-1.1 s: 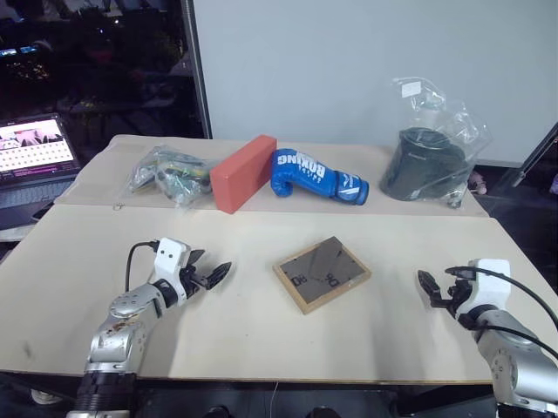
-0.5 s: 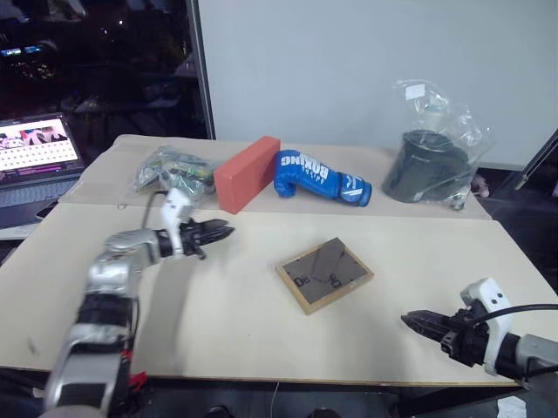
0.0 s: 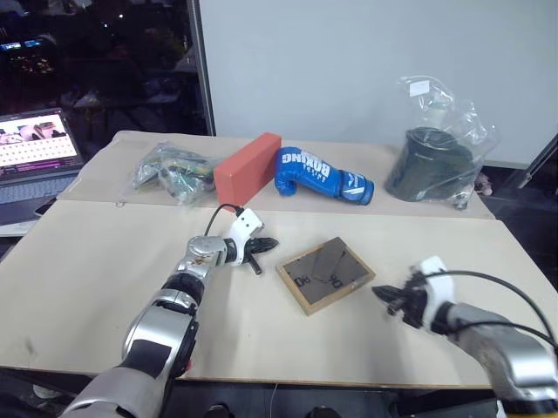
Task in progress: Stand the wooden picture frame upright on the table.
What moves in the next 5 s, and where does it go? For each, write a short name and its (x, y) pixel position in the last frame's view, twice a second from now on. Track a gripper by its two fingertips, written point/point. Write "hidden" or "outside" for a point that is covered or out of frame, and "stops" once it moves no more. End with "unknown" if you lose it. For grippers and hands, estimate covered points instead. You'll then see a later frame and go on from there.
wooden picture frame: (324, 274) (312, 280) (297, 289) (291, 291) (293, 291) (294, 291) (296, 274) (299, 257) (300, 248) (280, 242) (278, 232)
left gripper: (278, 241)/(279, 243) (276, 267)/(276, 269) (264, 294)/(264, 296) (266, 295)/(268, 295) (280, 305)/(283, 301) (290, 313)/(296, 307) (291, 305)/(296, 299) (293, 296)/(296, 291) (288, 285)/(291, 281) (268, 277)/(270, 273) (266, 263)/(269, 259)
right gripper: (373, 286)/(371, 288) (346, 283)/(344, 285) (326, 288)/(325, 291) (321, 299)/(321, 302) (322, 302)/(322, 305) (323, 304)/(323, 307) (316, 275)/(309, 291) (309, 246)/(296, 276) (313, 244)/(294, 283) (345, 244)/(340, 265) (333, 231)/(348, 198)

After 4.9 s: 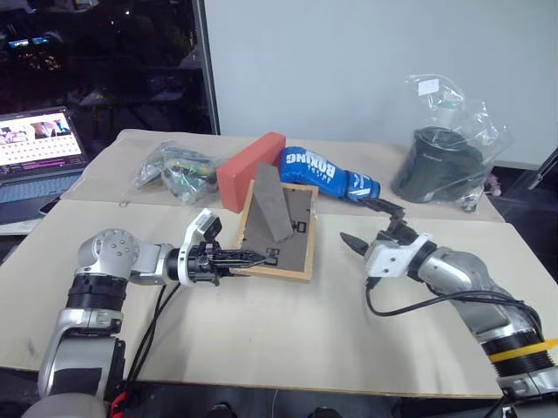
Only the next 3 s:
wooden picture frame: (276, 231) (286, 238) (285, 242) (309, 202) (321, 211) (313, 227) (307, 236)
left gripper: (264, 261)/(267, 258) (273, 269)/(276, 266) (258, 262)/(263, 252) (237, 254)/(246, 274) (226, 236)/(236, 268) (219, 226)/(231, 258) (219, 226)/(230, 257)
right gripper: (339, 233)/(356, 199) (311, 225)/(319, 194) (309, 216)/(312, 202) (315, 224)/(309, 228) (318, 238)/(311, 243) (308, 254)/(301, 258) (302, 265)/(295, 269)

